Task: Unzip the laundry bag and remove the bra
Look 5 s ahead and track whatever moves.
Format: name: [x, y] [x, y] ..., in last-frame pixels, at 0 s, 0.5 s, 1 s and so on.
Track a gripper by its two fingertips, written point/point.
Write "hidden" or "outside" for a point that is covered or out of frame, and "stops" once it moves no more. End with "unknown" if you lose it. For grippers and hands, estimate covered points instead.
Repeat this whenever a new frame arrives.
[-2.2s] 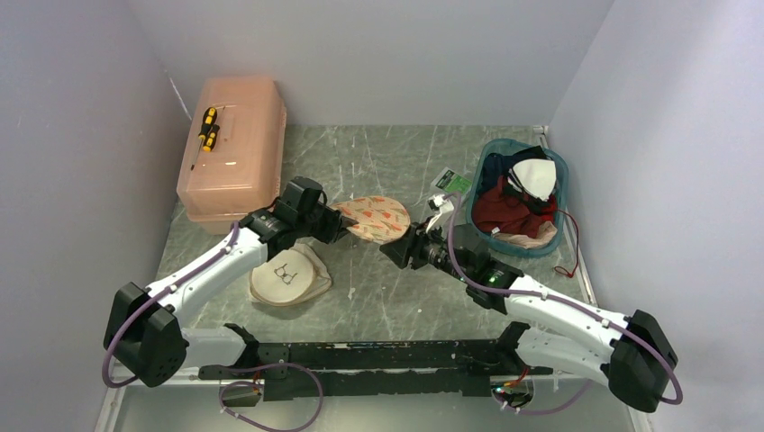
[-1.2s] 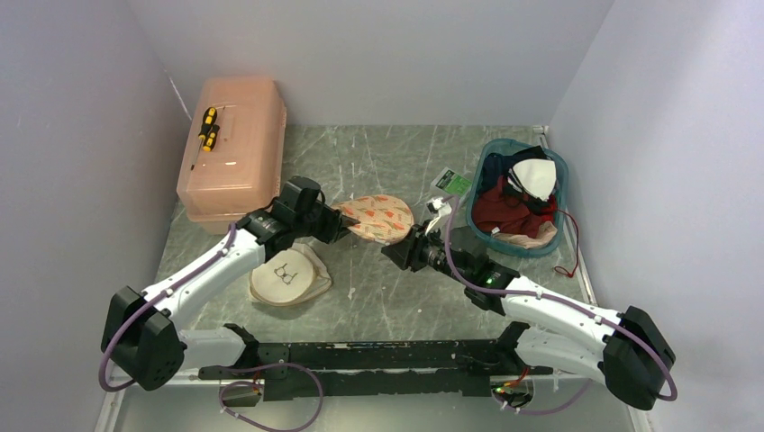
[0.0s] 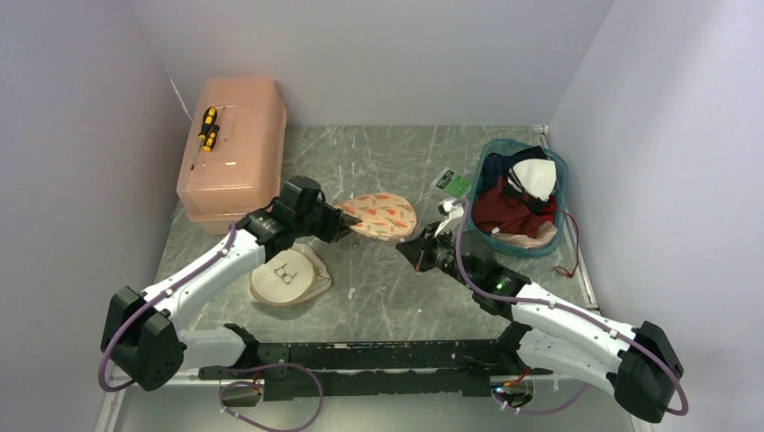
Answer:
peach patterned laundry bag: [378, 216] [400, 214] [404, 217] [398, 223] [393, 227] [391, 227] [388, 228] [392, 227] [403, 226] [408, 227] [410, 229]
robot's left gripper: [358, 222]/[359, 222] [381, 217]/[382, 217] [391, 222]/[393, 221] [369, 258]/[385, 241] [375, 274]/[392, 250] [391, 278]/[404, 258] [396, 265]/[397, 265] [381, 263]/[381, 263] [381, 257]/[381, 256] [370, 252]/[385, 237] [372, 290]/[389, 270]
robot's right gripper: [399, 244]/[399, 244] [421, 242]/[421, 242] [420, 265]/[420, 265] [417, 272]/[417, 272] [409, 277]/[410, 277] [405, 277]/[405, 277] [406, 281]/[407, 281] [413, 277]/[413, 277] [420, 270]/[420, 270] [418, 282]/[419, 282] [409, 283]/[410, 283]

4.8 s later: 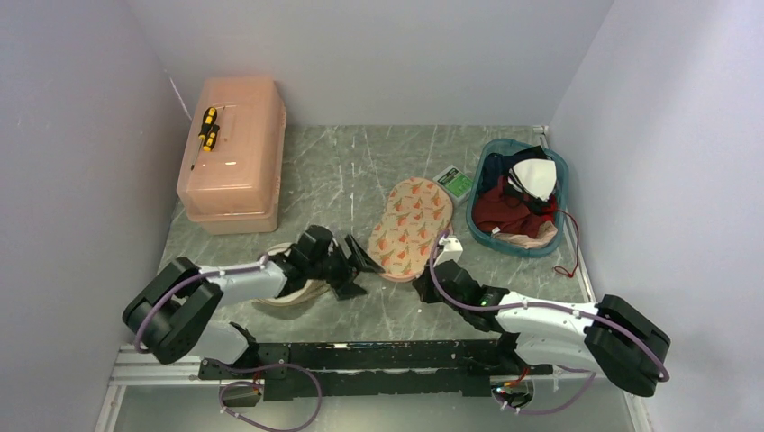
peach patterned laundry bag: [411, 228] [409, 230] [406, 232] [397, 234] [401, 237] [406, 240] [412, 243] [412, 245] [412, 247] [401, 243] [389, 239]
robot's left gripper: [365, 289]/[382, 269] [381, 287]/[395, 263] [387, 273]/[390, 268] [372, 264]/[373, 264] [364, 256]/[364, 256] [357, 245]/[367, 236] [343, 273]/[360, 252] [367, 282]/[384, 259] [376, 267]/[381, 261] [373, 256]/[373, 256] [348, 242]/[348, 242]
robot's right gripper: [414, 282]/[415, 282] [399, 282]/[400, 282] [399, 285]/[399, 284] [405, 280]/[405, 280] [413, 265]/[413, 265] [411, 276]/[411, 276] [408, 280]/[408, 280] [400, 280]/[400, 280] [397, 281]/[398, 281] [407, 280]/[408, 279] [422, 279]/[422, 279]

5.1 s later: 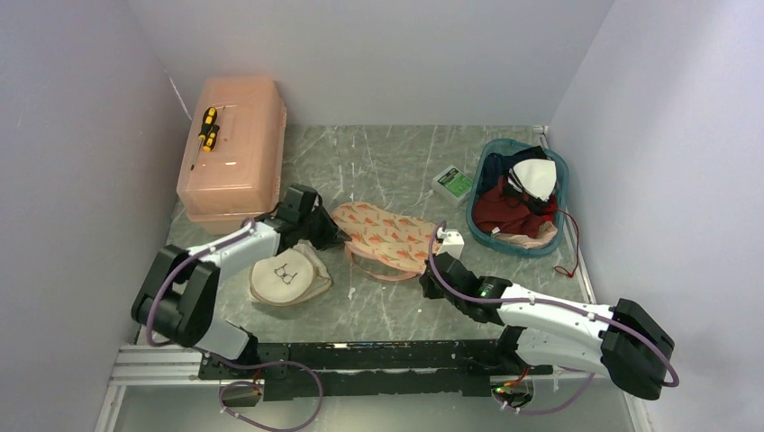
peach patterned laundry bag: [386, 237] [391, 235] [388, 234] [387, 233] [387, 233] [386, 234] [386, 234] [387, 231] [398, 228] stops
robot's left gripper: [348, 238]/[348, 238] [336, 236]/[357, 220] [361, 271]/[378, 252] [384, 265]/[400, 246] [381, 270]/[398, 250] [381, 277]/[398, 259] [391, 269]/[394, 266] [382, 260]/[382, 260] [382, 245]/[382, 245] [352, 241]/[373, 227] [370, 281]/[390, 263]
robot's right gripper: [422, 279]/[423, 279] [419, 280]/[420, 280] [412, 283]/[413, 283] [402, 283]/[403, 283] [402, 283]/[403, 283] [400, 284]/[401, 284] [400, 285]/[401, 285] [416, 284]/[416, 284] [413, 279]/[414, 279] [404, 284]/[404, 284] [392, 280]/[392, 280]

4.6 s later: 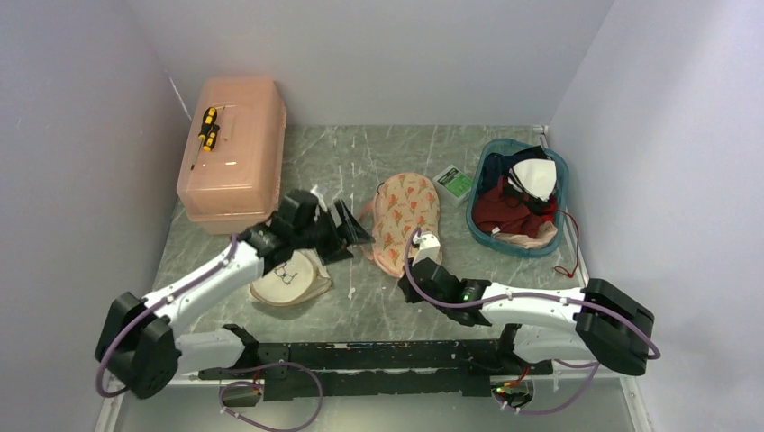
robot's left gripper: [353, 255]/[373, 240] [373, 277]/[392, 259] [384, 264]/[386, 262] [375, 258]/[375, 258] [380, 245]/[384, 243] [355, 268]/[376, 255] [366, 281]/[387, 262] [372, 267]/[378, 261] [375, 261]/[375, 261] [373, 261]/[373, 261] [354, 273]/[371, 259]

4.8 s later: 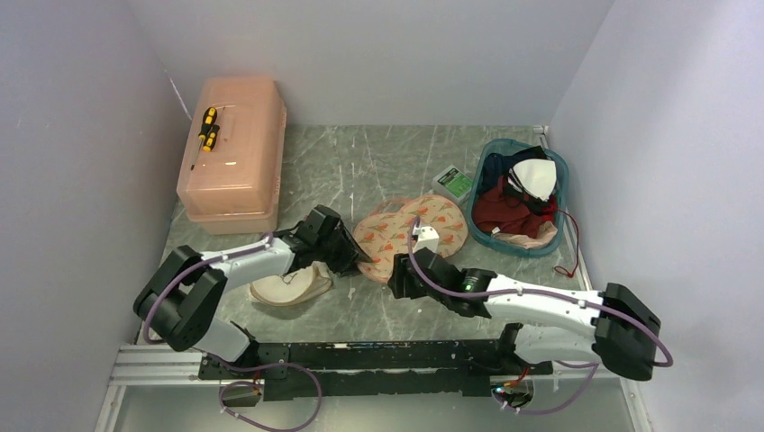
peach patterned laundry bag: [409, 237] [408, 238] [407, 239] [406, 239] [396, 236] [375, 232] [368, 233] stops
robot's left gripper: [362, 269]/[371, 260] [336, 250]/[357, 242] [333, 240]/[354, 235] [349, 225]/[368, 221] [347, 250]/[365, 248] [348, 269]/[368, 269] [316, 269]/[342, 264] [293, 264]/[319, 256] [272, 270]/[294, 259] [269, 275]/[291, 263] [268, 276]/[291, 264]
robot's right gripper: [389, 282]/[407, 279] [401, 276]/[423, 271] [411, 275]/[435, 276] [429, 255]/[453, 266] [409, 239]/[433, 246] [381, 225]/[406, 225] [382, 215]/[412, 214] [359, 264]/[375, 249] [343, 278]/[353, 267] stops

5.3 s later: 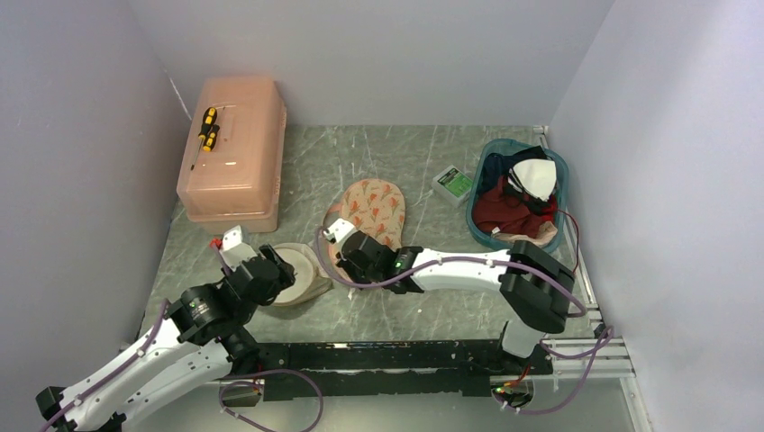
peach patterned laundry bag: [368, 233] [368, 233] [373, 232] [385, 232] [397, 234] stops
robot's left gripper: [268, 278]/[291, 266] [282, 277]/[305, 266] [290, 273]/[315, 263] [302, 273]/[327, 264] [305, 269]/[330, 261] [303, 264]/[328, 255] [312, 263]/[336, 252] [324, 264]/[344, 253] [339, 264]/[346, 260] [326, 263]/[338, 258] [337, 258]/[351, 254]
robot's right gripper: [351, 273]/[352, 272] [378, 257]/[379, 256] [412, 242]/[413, 242] [436, 259]/[436, 259] [437, 260]/[458, 262] [398, 222]/[418, 222] [398, 251]/[414, 255] [402, 262]/[417, 266] [401, 267]/[416, 270] [399, 263]/[415, 265] [403, 254]/[419, 255]

